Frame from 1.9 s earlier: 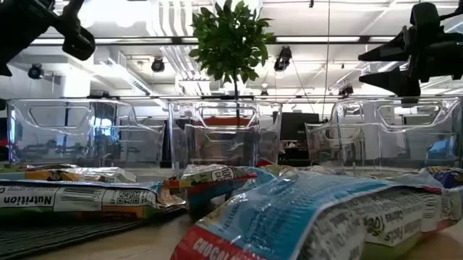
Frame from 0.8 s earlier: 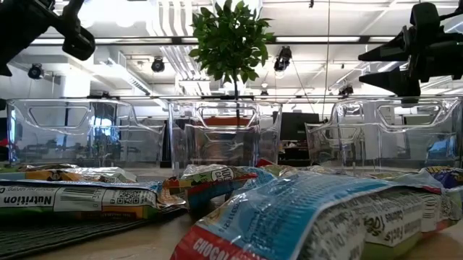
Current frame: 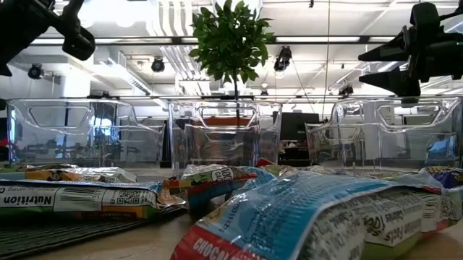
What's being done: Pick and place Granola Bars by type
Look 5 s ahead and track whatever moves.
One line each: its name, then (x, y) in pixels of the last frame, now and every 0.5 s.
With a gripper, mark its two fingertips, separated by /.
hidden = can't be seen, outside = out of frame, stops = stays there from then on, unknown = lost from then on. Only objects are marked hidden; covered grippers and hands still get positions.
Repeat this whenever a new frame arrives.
robot's right gripper: (358, 61)/(358, 79) (358, 61)/(358, 79) (358, 59)/(359, 78) (358, 58)/(359, 80) (362, 32)/(358, 59) outside/(360, 29) (365, 6)/(356, 35) outside/(359, 8) outside/(335, 5) outside/(332, 14) (360, 1)/(363, 28)

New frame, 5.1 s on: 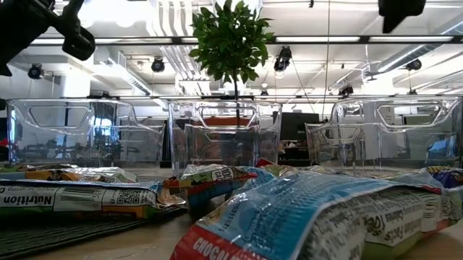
blue and orange granola bar: hidden hidden hidden hidden hidden hidden hidden hidden (444, 61) (424, 67) (400, 73)
robot's right gripper: (389, 11)/(388, 33) outside outside outside outside outside outside outside outside (368, 46)/(377, 53) (368, 72)/(378, 78)

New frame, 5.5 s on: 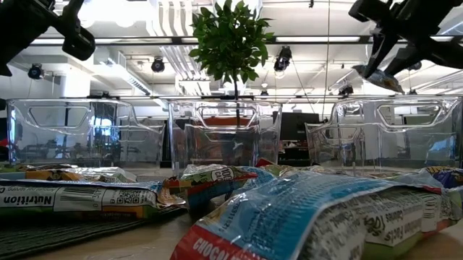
blue and orange granola bar: (378, 79) (396, 113) (378, 165) (373, 165) stops
robot's right gripper: (366, 80)/(375, 85) (378, 112)/(390, 115) (368, 111)/(391, 116) (353, 92)/(368, 100) (378, 55)/(374, 79) outside outside outside outside outside outside

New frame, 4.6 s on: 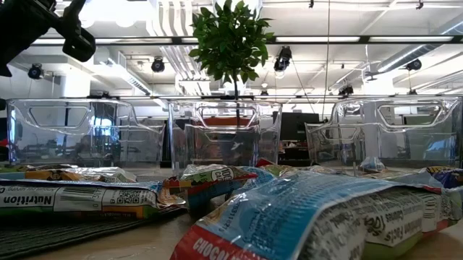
blue and orange granola bar: hidden hidden (394, 41) (386, 106) (409, 159) stops
robot's left gripper: outside outside outside outside outside outside outside outside outside outside (125, 29)/(123, 6)
robot's right gripper: outside outside (376, 54)/(383, 65) (381, 106)/(390, 108) (379, 125)/(390, 126) (330, 81)/(345, 88) (314, 61)/(329, 71) (317, 67)/(332, 77) stops

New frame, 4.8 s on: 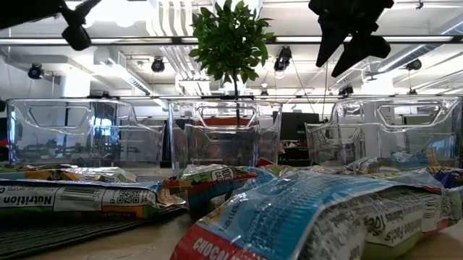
blue and orange granola bar: (43, 175) (43, 175) (43, 175) (43, 175) (43, 175) (47, 173) (52, 173) (55, 132) (69, 65) (95, 78) (103, 111)
robot's left gripper: outside (127, 23)/outside (37, 27)/outside outside outside outside outside outside (43, 40)/(47, 37) (91, 95)/(98, 89) (100, 124)/(108, 118)
robot's right gripper: (317, 67)/(332, 76) (318, 67)/(332, 77) (318, 68)/(332, 77) (318, 68)/(332, 77) (319, 69)/(333, 78) (326, 81)/(339, 88) stops

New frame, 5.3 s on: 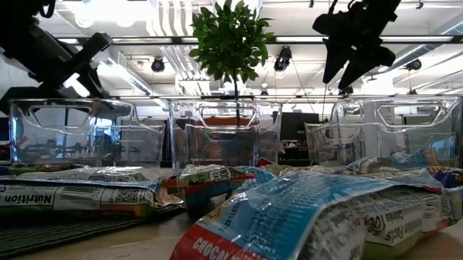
blue and orange granola bar: (107, 110) (150, 29) (184, 35) (224, 54) (249, 46) (255, 47) (256, 51) (276, 65) (320, 84) (366, 105) (376, 159)
robot's left gripper: (108, 113)/(115, 107) (143, 34)/(145, 24) (178, 46)/(180, 40) (213, 61)/(216, 59) (239, 51)/(242, 49) (242, 49)/(245, 47) (239, 55)/(242, 54) (218, 67)/(222, 67) (183, 77)/(186, 78) (183, 77)/(187, 78) (167, 92)/(170, 92)
robot's right gripper: (324, 83)/(338, 89) (321, 80)/(332, 87) (282, 32)/(292, 57) (264, 19)/(276, 47) (266, 31)/(279, 57) (267, 42)/(276, 59) (269, 47)/(273, 55) (274, 53)/(278, 59) (342, 59)/(346, 60) (366, 91)/(371, 90) (348, 97)/(359, 96)

